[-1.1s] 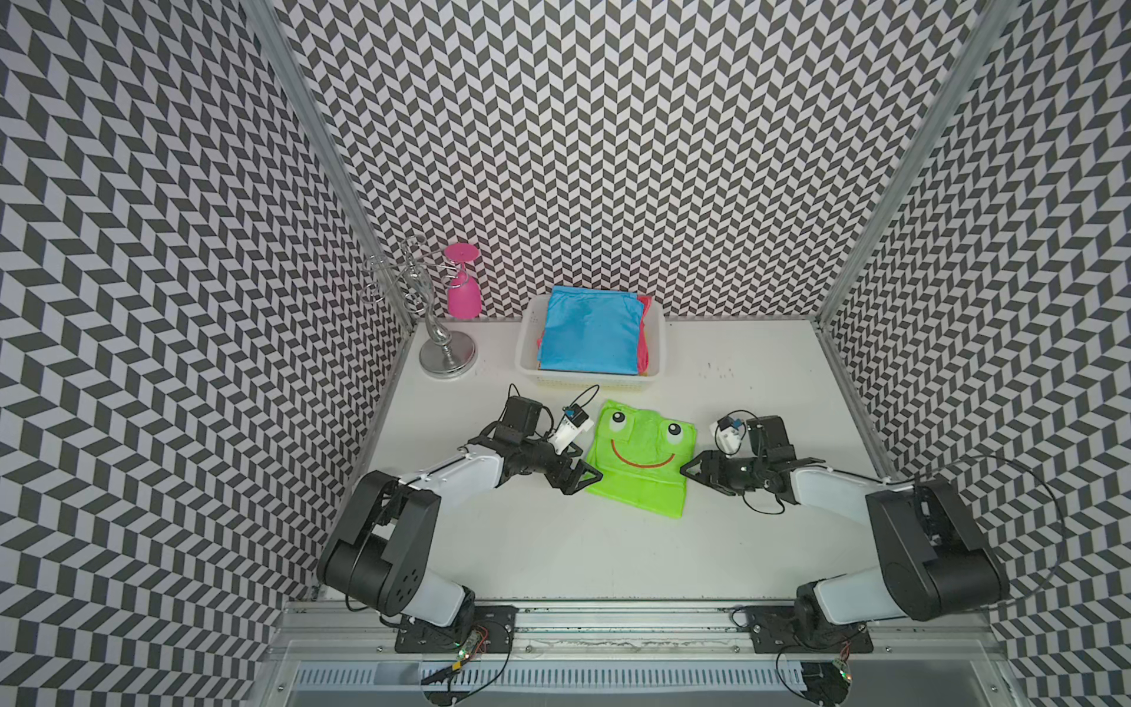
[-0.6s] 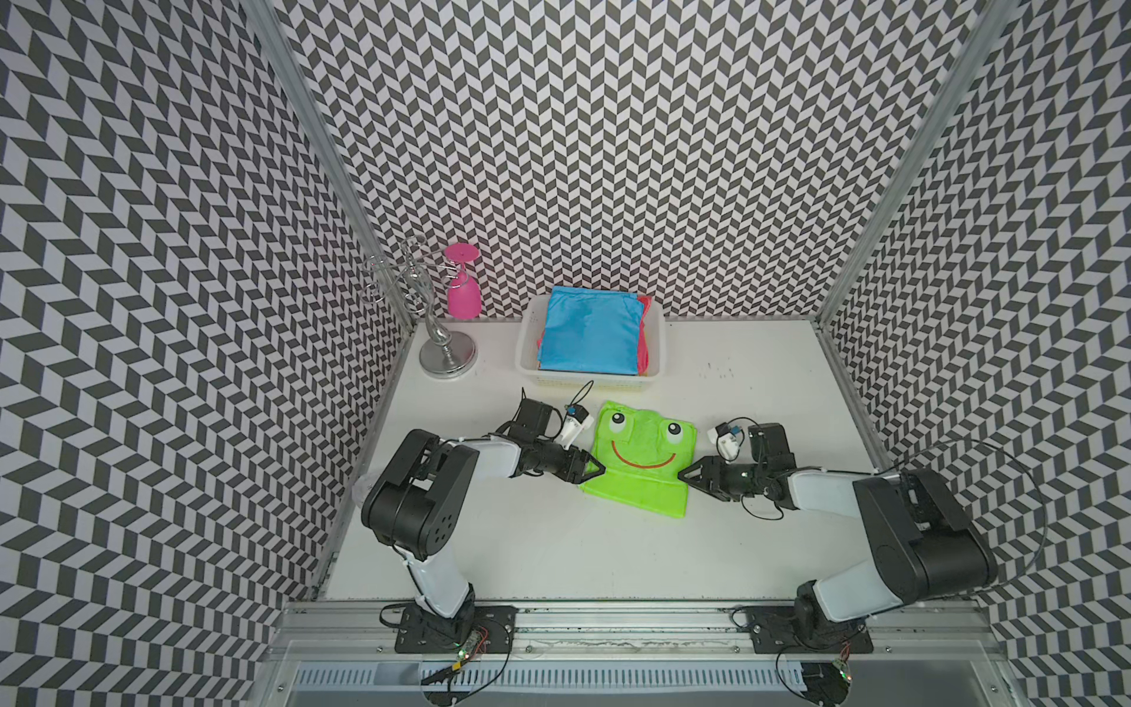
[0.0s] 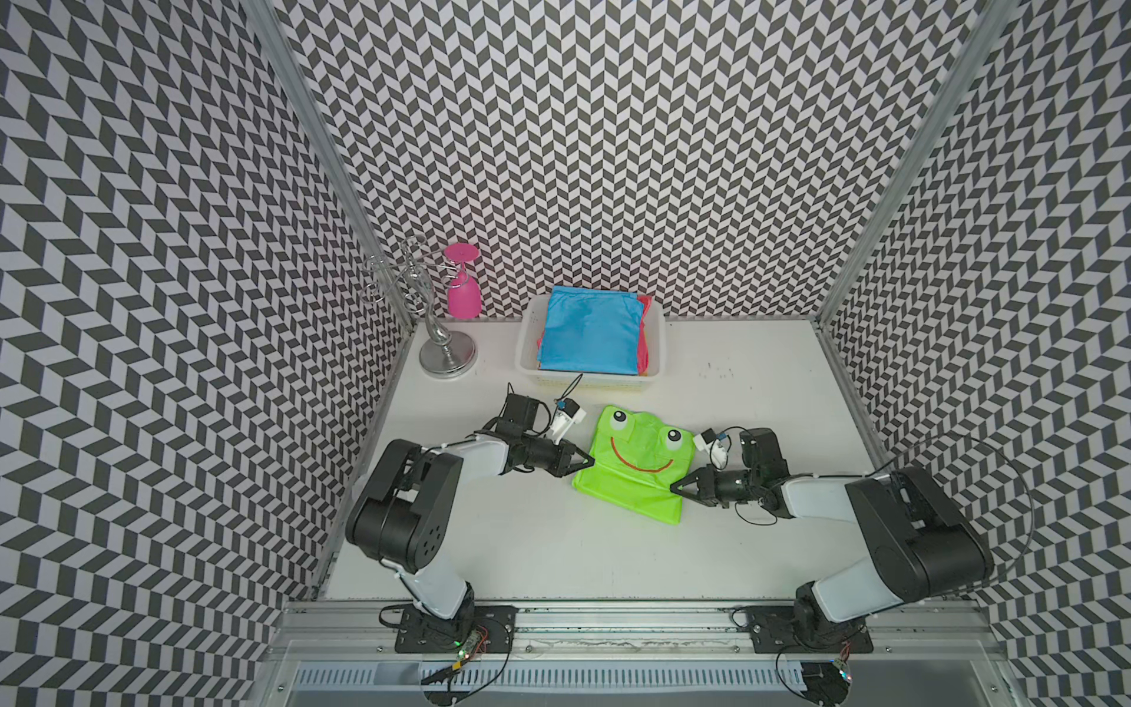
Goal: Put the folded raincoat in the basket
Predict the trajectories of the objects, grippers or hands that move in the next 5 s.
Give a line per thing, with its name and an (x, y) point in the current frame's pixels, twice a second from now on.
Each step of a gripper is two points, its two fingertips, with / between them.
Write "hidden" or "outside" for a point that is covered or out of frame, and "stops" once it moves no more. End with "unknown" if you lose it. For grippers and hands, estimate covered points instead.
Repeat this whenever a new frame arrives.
green frog-face folded raincoat: (636, 463) (622, 392) (606, 350) (590, 329) (590, 332) (599, 338) (611, 348) (624, 357) (620, 398) stops
white plastic basket: (592, 341) (592, 341) (592, 341) (592, 341) (592, 341) (599, 347) (610, 357) (620, 366) (619, 403) stops
robot's left gripper: (592, 461)/(592, 461) (571, 414)/(571, 414) (552, 339)/(552, 340) (551, 345)/(551, 345) (538, 335)/(555, 343) (514, 328)/(543, 343) (473, 397)/(511, 408) (466, 392)/(506, 401) (466, 396)/(506, 403) (467, 402)/(510, 407) (459, 404)/(503, 406)
robot's right gripper: (671, 489)/(671, 490) (660, 435)/(660, 435) (636, 348)/(637, 348) (622, 343)/(623, 343) (621, 340)/(632, 342) (648, 340)/(667, 344) (654, 360)/(678, 364) (675, 398)/(693, 397) (686, 424)/(700, 421) (691, 420)/(731, 409) (754, 425)/(800, 426)

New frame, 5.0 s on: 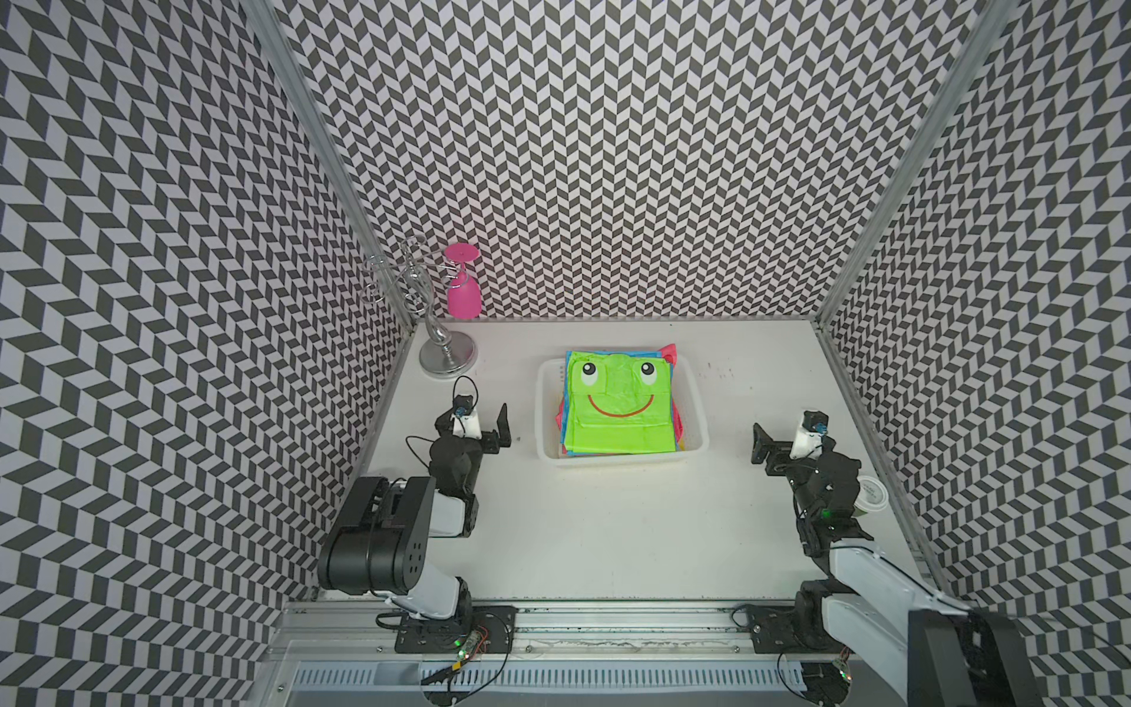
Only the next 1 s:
robot's right gripper: (754, 425)/(800, 426) (747, 413)/(790, 412) (740, 403)/(784, 401)

